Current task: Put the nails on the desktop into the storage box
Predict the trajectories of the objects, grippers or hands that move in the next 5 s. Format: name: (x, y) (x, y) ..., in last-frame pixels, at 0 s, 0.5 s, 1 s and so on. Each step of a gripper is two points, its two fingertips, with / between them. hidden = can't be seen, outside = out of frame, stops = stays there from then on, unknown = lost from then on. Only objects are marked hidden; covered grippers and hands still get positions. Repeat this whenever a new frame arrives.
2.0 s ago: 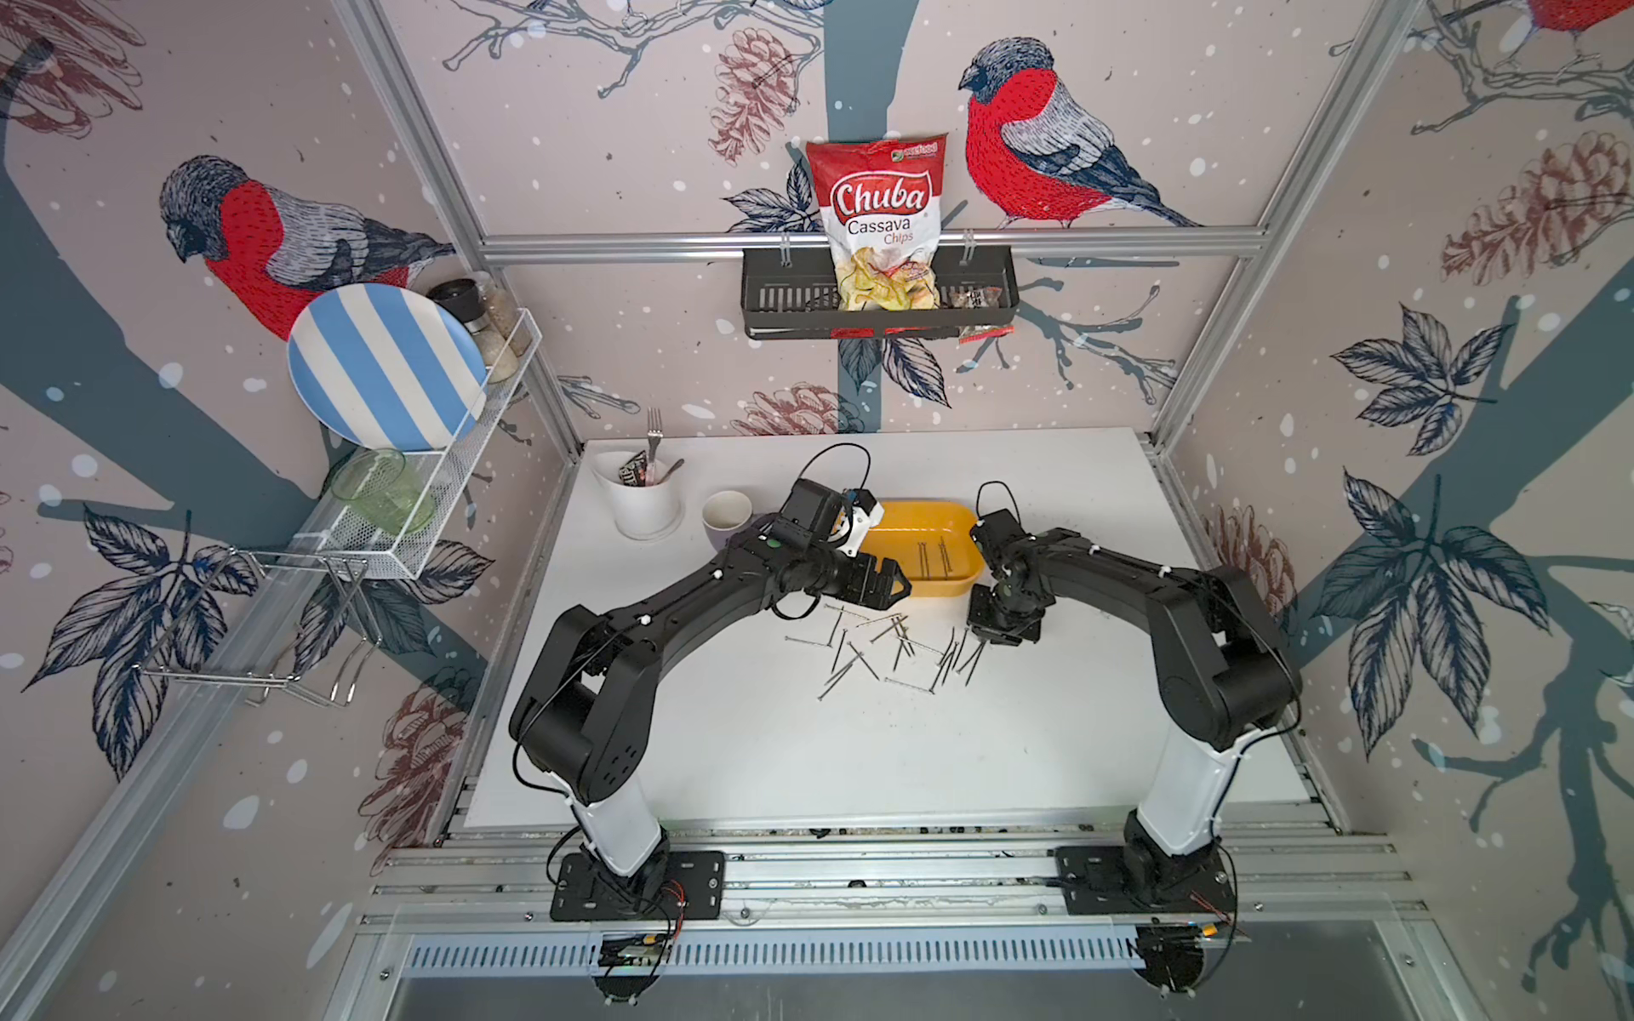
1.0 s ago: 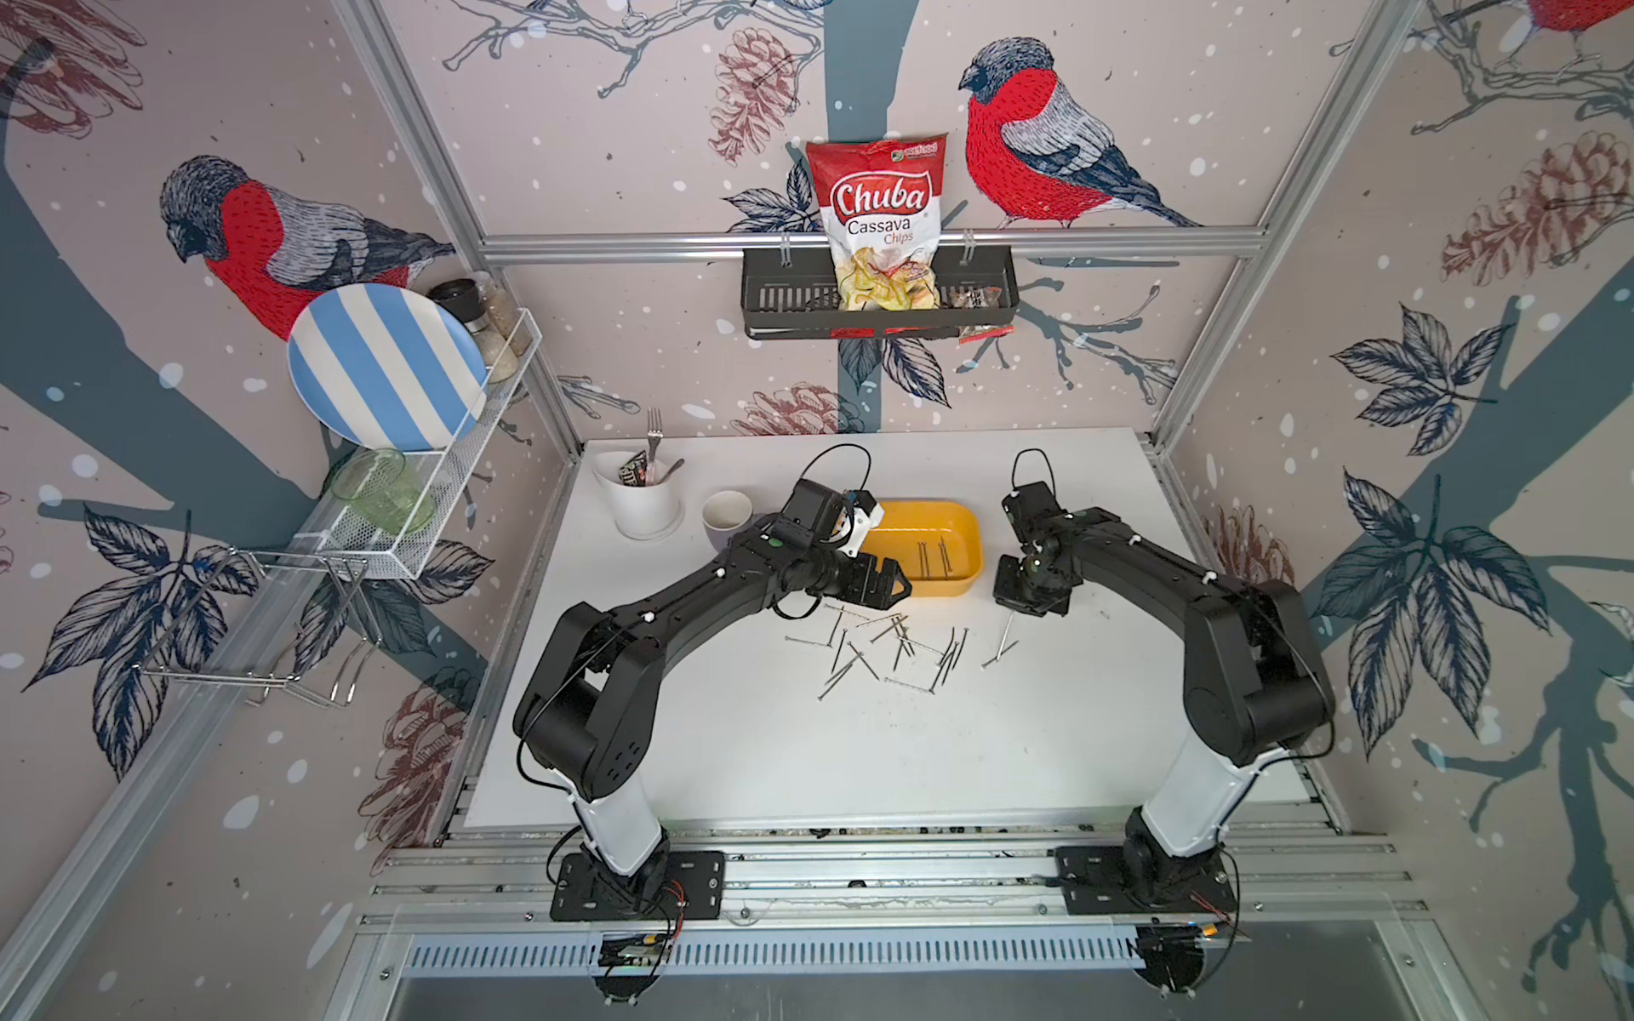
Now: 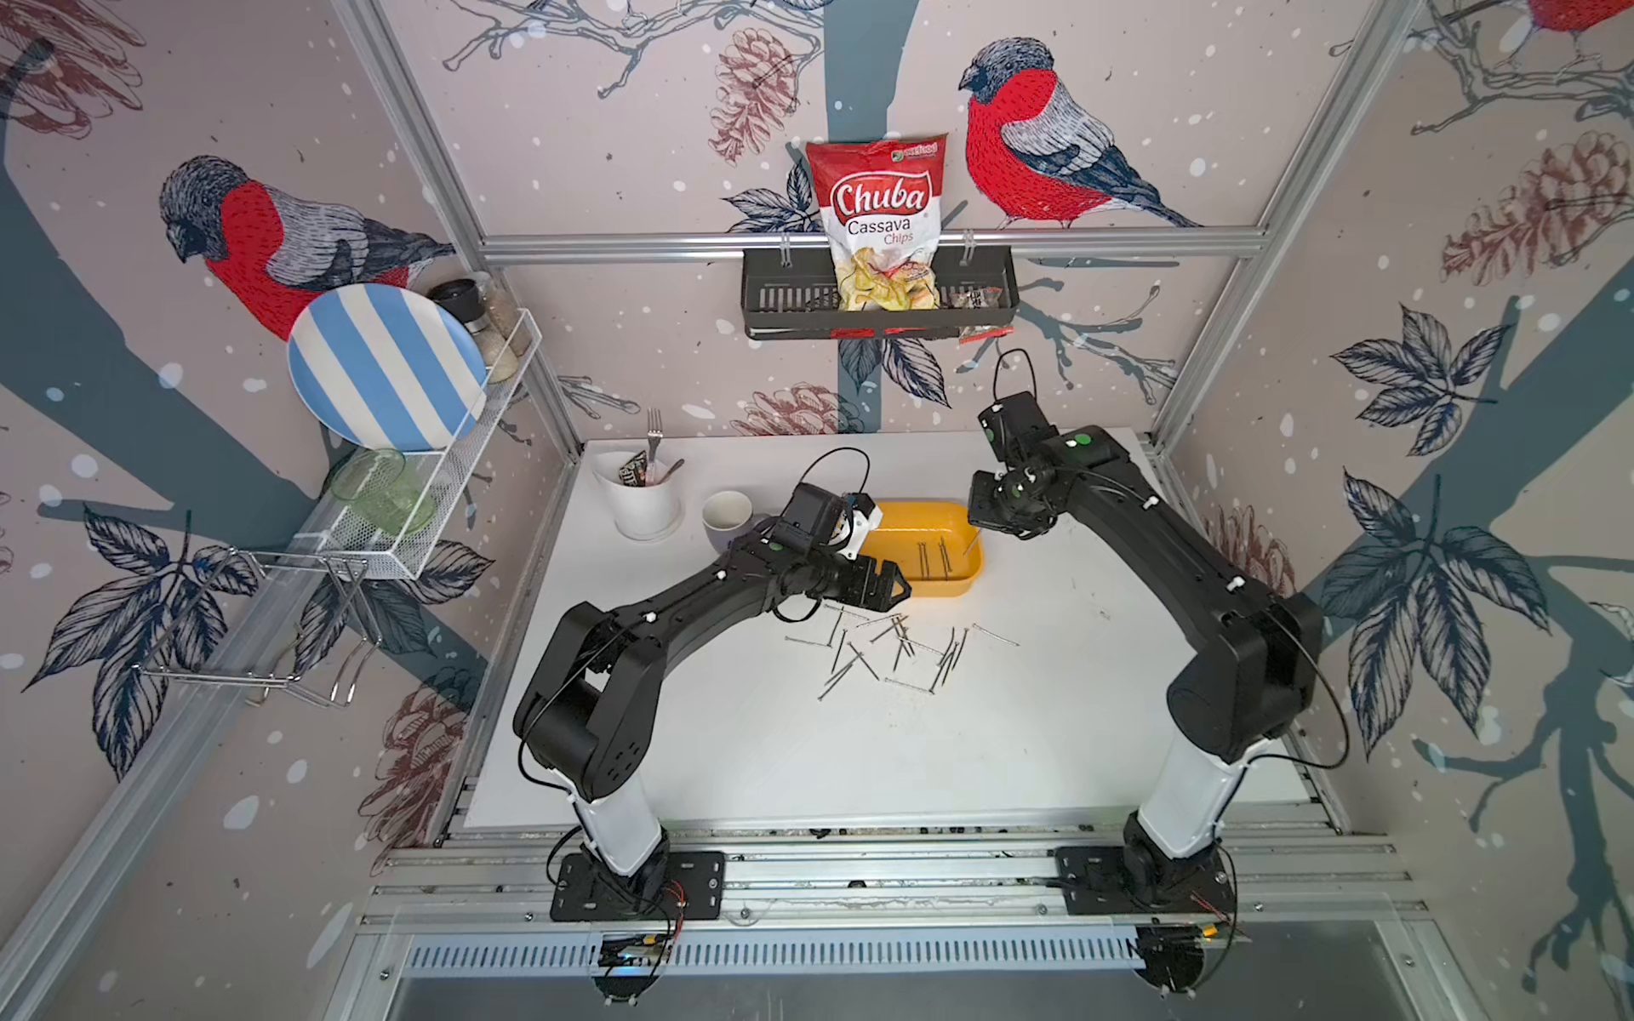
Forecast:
thin steel nail: (985, 551) (952, 549) stops
thin steel nail: (996, 636) (996, 636) (996, 636) (996, 636) (996, 636) (996, 636) (996, 636) (993, 636) (989, 624) (985, 599) (974, 583)
left gripper: (911, 587)/(906, 597) (905, 587)/(900, 597) (893, 583)/(889, 593) (881, 577)/(878, 587) (880, 583)/(877, 593) stops
right gripper: (975, 523)/(985, 528) (947, 526)/(957, 529) (934, 518)/(948, 521) (928, 506)/(946, 512) (951, 555)/(971, 570) (973, 604)/(995, 629) (978, 623)/(1000, 648) (974, 627)/(993, 647) (976, 618)/(992, 635) (982, 596)/(995, 611) (963, 578)/(975, 590)

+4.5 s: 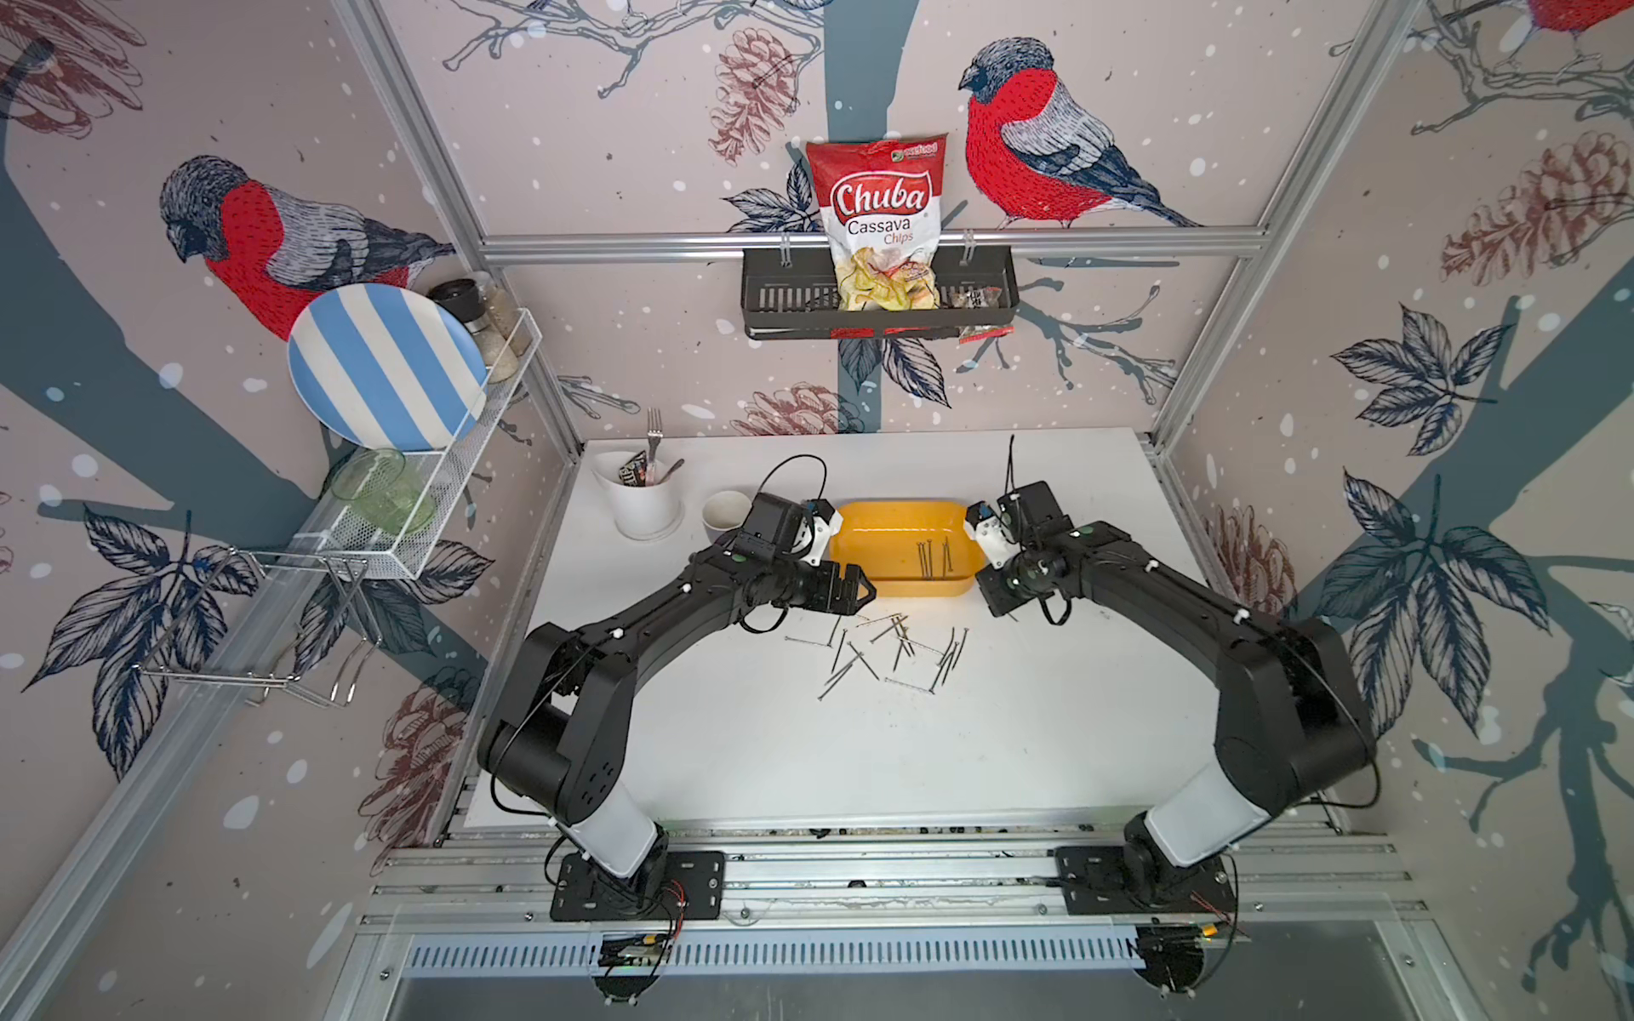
thin steel nail: (985, 600) (975, 584) (964, 569) (955, 556) hidden (957, 556) stops
thin steel nail: (906, 684) (906, 684) (906, 684) (906, 684) (906, 684) (906, 684) hidden hidden hidden hidden (922, 582)
left gripper: (876, 590)/(873, 600) (870, 587)/(867, 599) (865, 584)/(860, 598) (860, 583)/(855, 598) (857, 585)/(852, 600) (845, 590)/(840, 604) (835, 596)/(831, 608) (831, 597)/(828, 610) (828, 599)/(825, 611) (827, 599)/(822, 612) (832, 587)/(827, 599)
right gripper: (983, 597)/(996, 613) (964, 579)/(977, 592) (945, 561)/(957, 571) (929, 546)/(943, 554) (922, 551)/(935, 565) (908, 620)/(929, 639) (897, 675)/(925, 696) (890, 683)/(918, 703) (891, 692)/(918, 711) (899, 677)/(921, 695) (914, 567)/(926, 580)

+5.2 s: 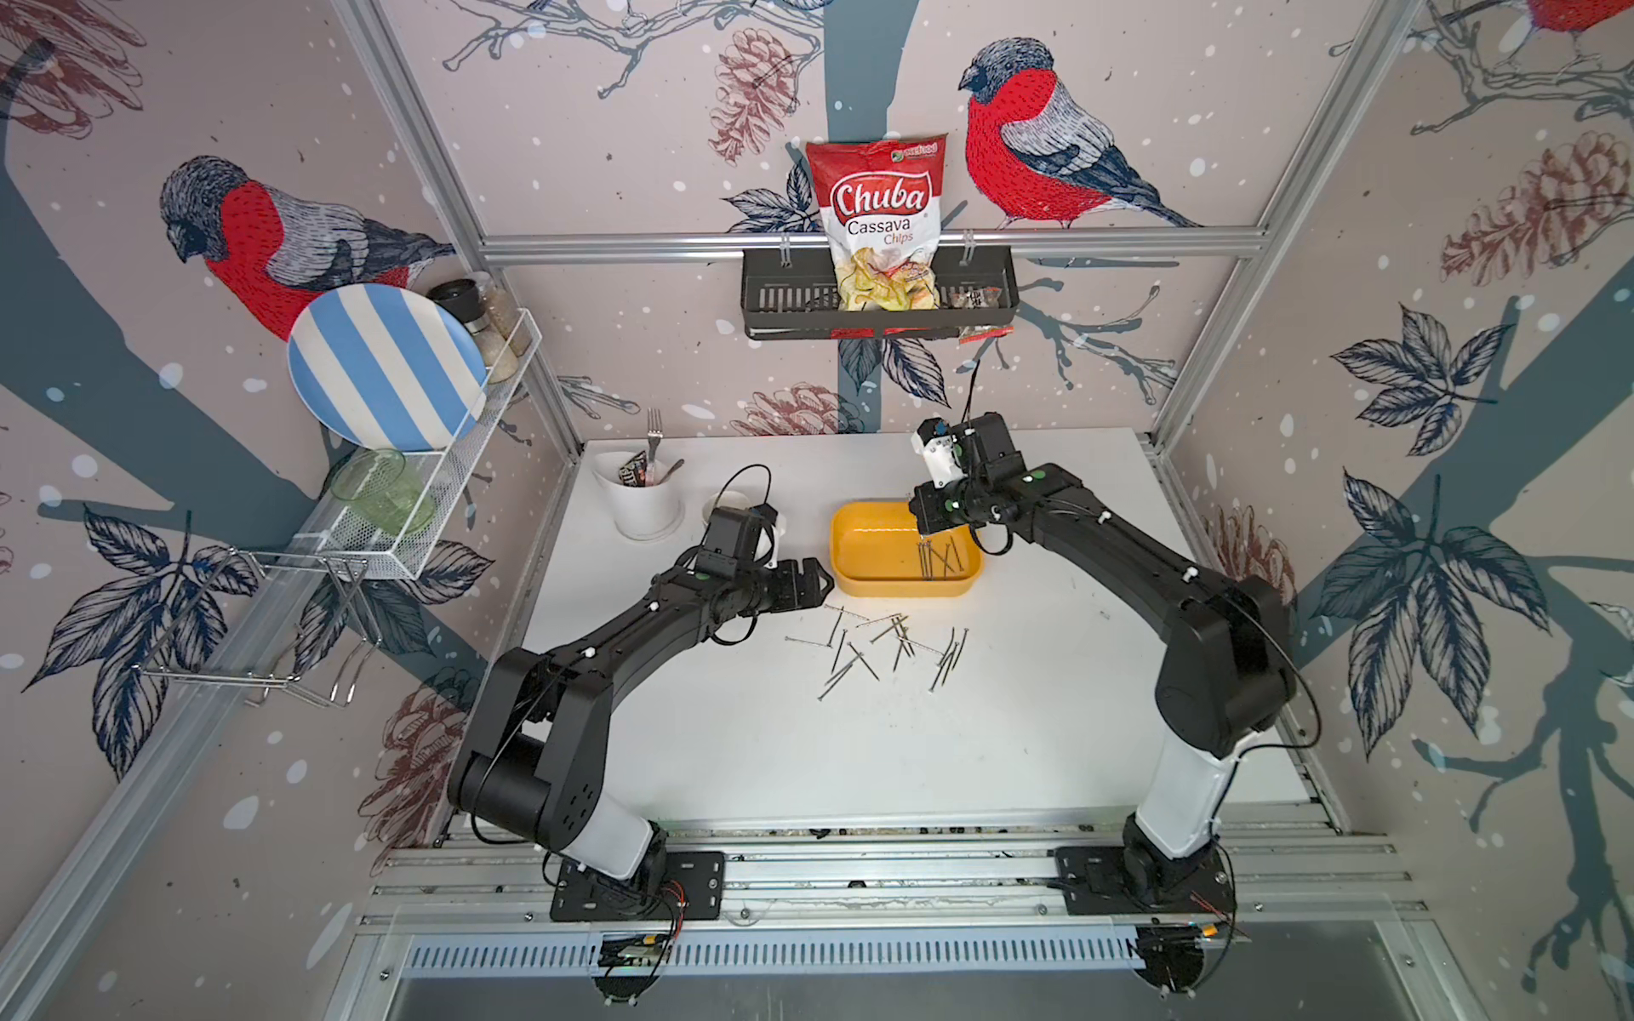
thin steel nail: (957, 648) (957, 648) (957, 648) (957, 648) (957, 648) (957, 648) (957, 648) (957, 649) (966, 631) (980, 601) (987, 575)
right gripper: (917, 523)/(927, 533) (924, 539)/(936, 548) (930, 541)/(944, 548) (953, 538)/(966, 547) (970, 592)/(980, 604) (963, 621)/(975, 632) (958, 627)/(970, 636) (954, 631)/(966, 637) (961, 617)/(971, 623) (975, 589)/(983, 596) (981, 566)/(989, 573)

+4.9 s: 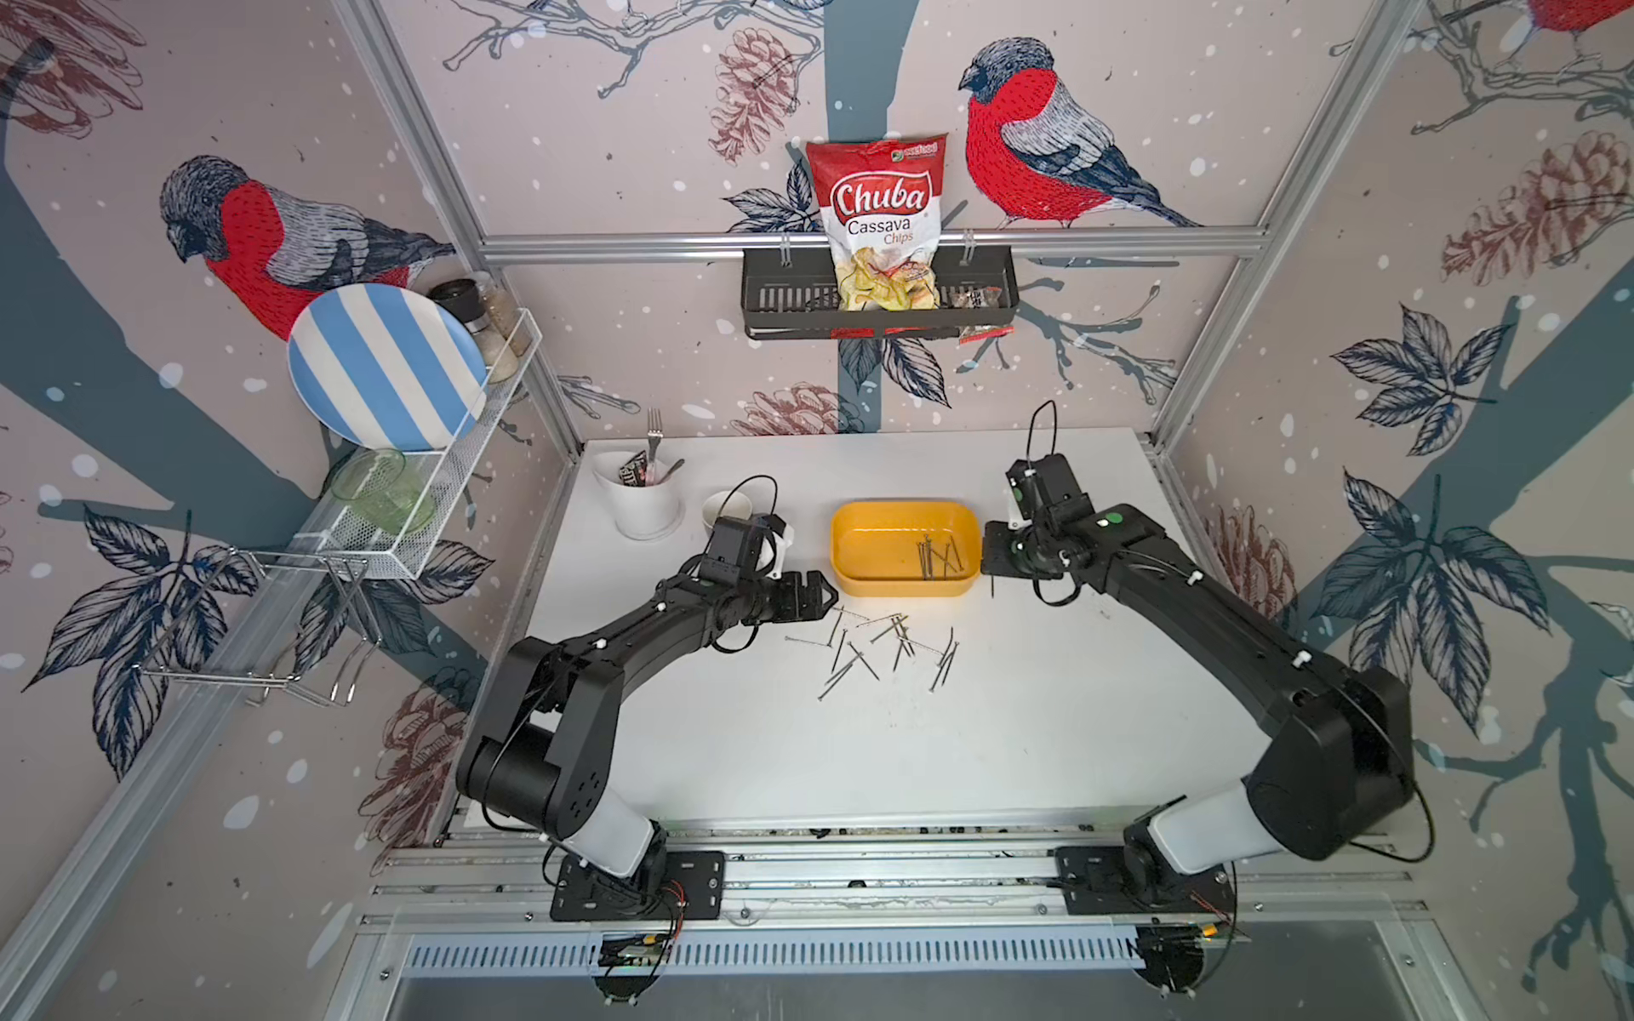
thin steel nail: (991, 577) (972, 570) (954, 563) (947, 562) (944, 562) (942, 562) hidden hidden (942, 562) stops
thin steel nail: (947, 664) (947, 664) (947, 664) (947, 664) (947, 664) (947, 664) (948, 664) (965, 663) (981, 643) (962, 559) (948, 561)
right gripper: (985, 567)/(993, 574) (962, 562)/(972, 569) (939, 557)/(951, 563) (938, 586)/(951, 593) (942, 623)/(955, 632) (945, 648)/(957, 658) (945, 653)/(957, 659) (958, 649)/(968, 654) (972, 628)/(982, 633) (954, 546)/(964, 552) (940, 548)/(952, 555)

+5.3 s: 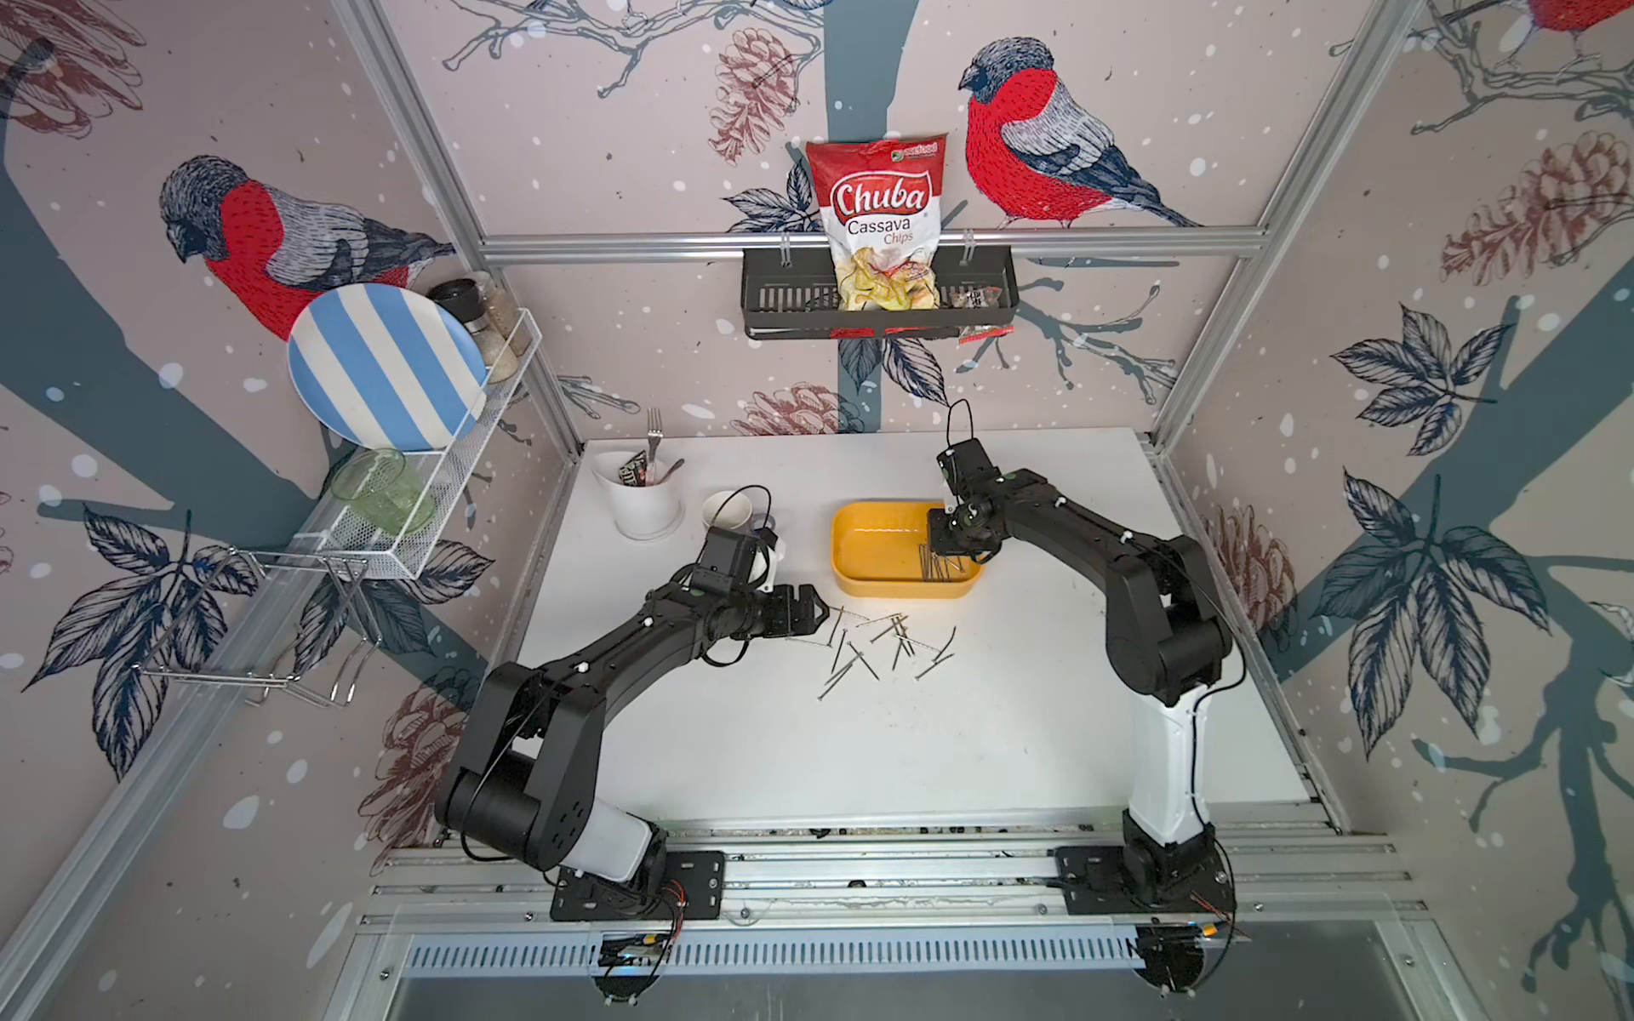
left gripper: (830, 607)/(825, 620) (803, 631)/(791, 647) (776, 654)/(757, 674) (782, 660)/(767, 674) (786, 667)/(772, 676) (788, 662)/(776, 672) (789, 653)/(778, 666) stops

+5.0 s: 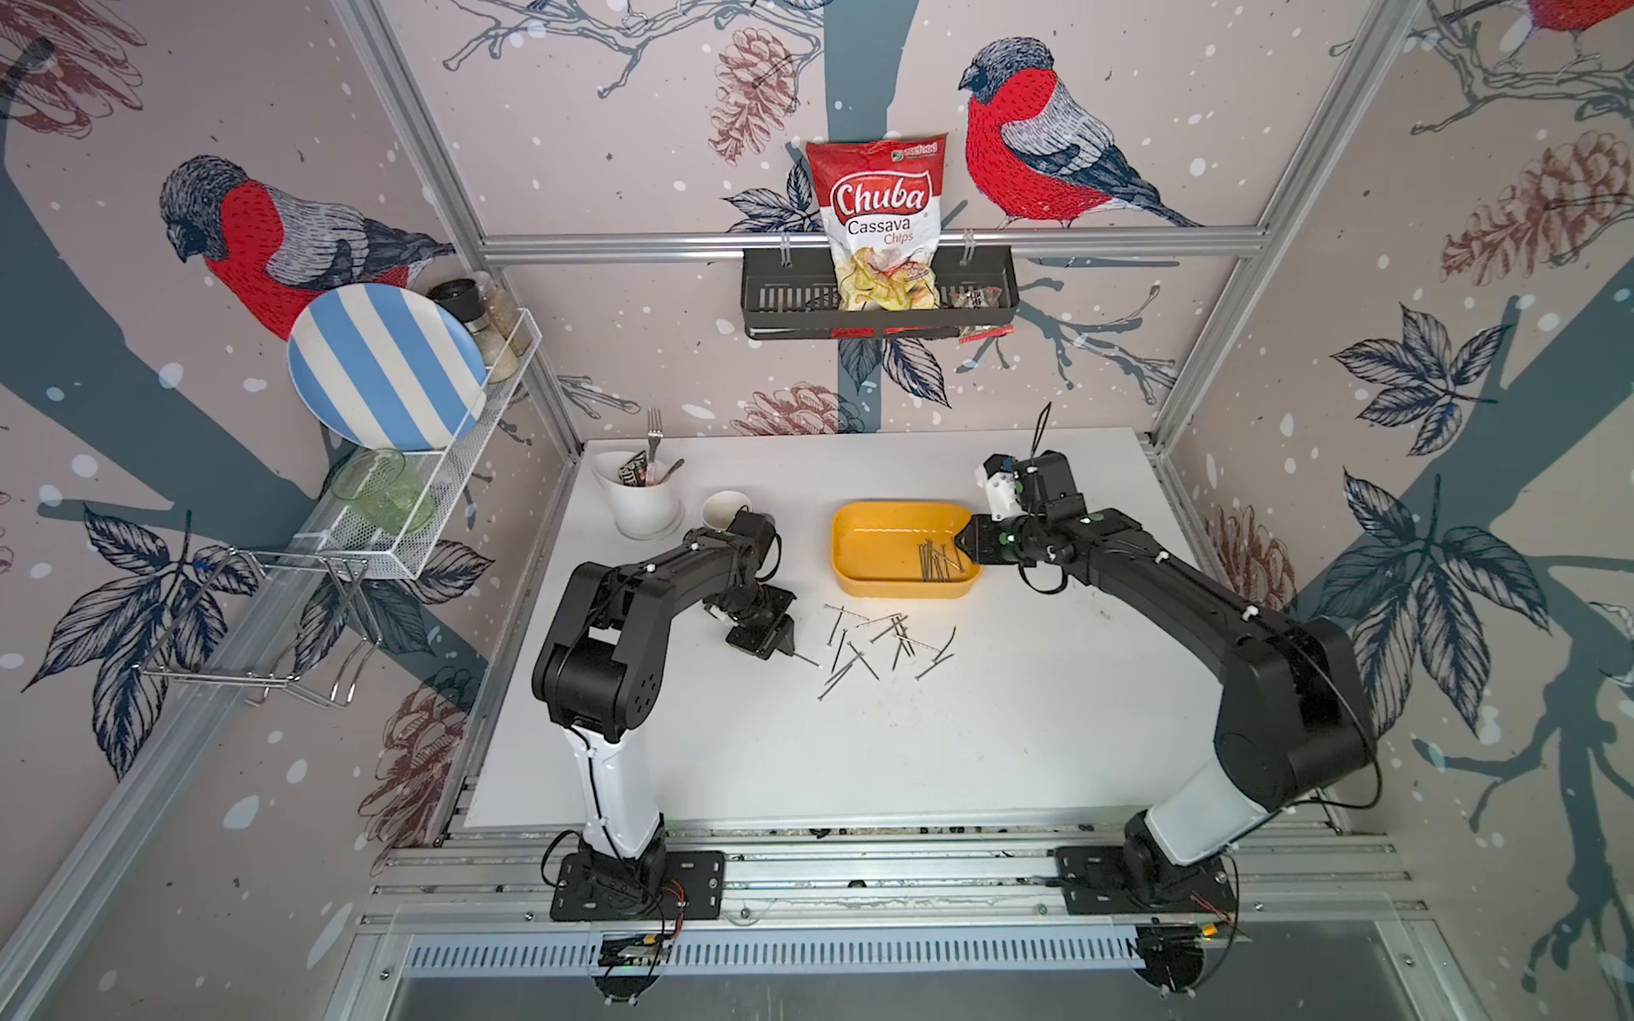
thin steel nail: (797, 656) (774, 620) (799, 590) (850, 572) (901, 554) (906, 556) (911, 559) (917, 562) hidden (917, 562) (917, 562)
left gripper: (792, 651)/(781, 656) (771, 605)/(761, 613) (797, 577)/(786, 585) (850, 559)/(840, 565) (904, 541)/(894, 546) (906, 579)/(894, 586) (907, 616)/(895, 626) (909, 653)/(896, 666) (947, 684)/(929, 697) stops
right gripper: (955, 539)/(968, 559) (924, 508)/(934, 521) (904, 505)/(914, 518) (932, 517)/(942, 531) (960, 528)/(970, 544) (957, 564)/(967, 579) (953, 600)/(963, 613) (950, 636)/(960, 648) (975, 641)/(983, 651) (1016, 643)/(1026, 653) (1019, 643)/(1029, 653)

